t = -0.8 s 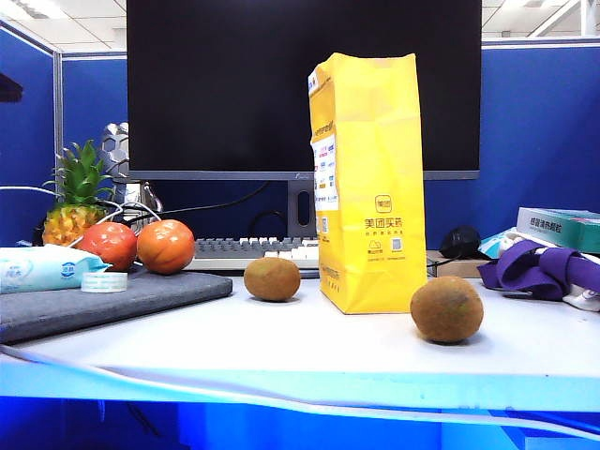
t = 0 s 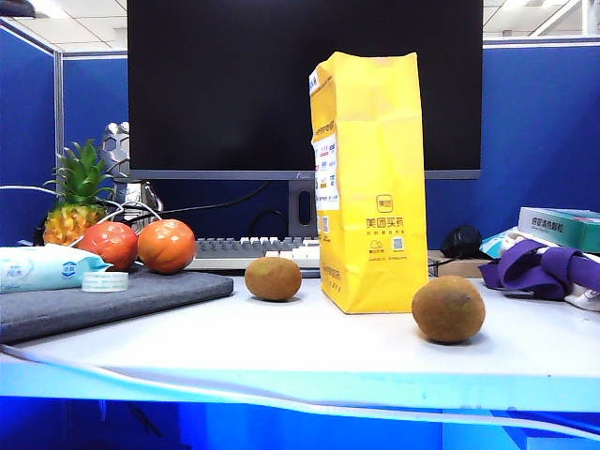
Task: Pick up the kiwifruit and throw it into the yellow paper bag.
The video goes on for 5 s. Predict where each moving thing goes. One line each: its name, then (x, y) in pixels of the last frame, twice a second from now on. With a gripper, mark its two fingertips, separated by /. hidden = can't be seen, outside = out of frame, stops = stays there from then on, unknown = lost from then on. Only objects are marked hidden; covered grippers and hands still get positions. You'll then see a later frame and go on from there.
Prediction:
brown kiwifruit: (447, 309) (447, 309) (447, 309) (447, 309) (432, 301) hidden hidden hidden hidden hidden hidden
robot's left gripper: outside/(31, 29) (83, 67)/(130, 33) (118, 92)/(163, 65) (158, 113)/(197, 75) (164, 104)/(205, 69) (169, 70)/(213, 45) (166, 49)/(212, 28) (171, 9)/outside outside outside outside
robot's right gripper: outside (486, 81)/(543, 123) (458, 218)/(525, 255) (439, 278)/(508, 313) (419, 292)/(456, 314) (360, 187)/(383, 224) outside outside (348, 20)/(391, 27) outside outside

